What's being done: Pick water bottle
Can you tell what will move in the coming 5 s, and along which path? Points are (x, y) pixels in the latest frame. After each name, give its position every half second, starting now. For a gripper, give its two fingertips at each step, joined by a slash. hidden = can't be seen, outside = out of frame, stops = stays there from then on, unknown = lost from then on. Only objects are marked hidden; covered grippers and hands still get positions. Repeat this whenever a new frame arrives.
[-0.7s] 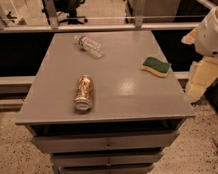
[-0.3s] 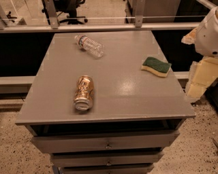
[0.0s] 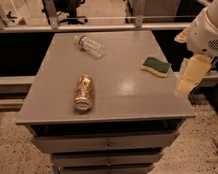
robot gripper: (179, 95)/(175, 40) (146, 83)/(151, 37) (130, 77)/(139, 37) (119, 74)/(129, 36) (98, 66)/(112, 34) (86, 60)/(99, 30) (74, 53)/(87, 27) (74, 54)/(86, 30) (74, 54)/(85, 33) (75, 55)/(86, 36) (79, 54)/(87, 40)

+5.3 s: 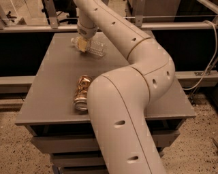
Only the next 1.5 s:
clear plastic water bottle: (90, 46) (92, 43) (97, 38) (100, 33)
robot gripper: (83, 52)/(87, 43) (85, 48)/(89, 39) (88, 40)/(92, 33) (91, 35)/(94, 28)

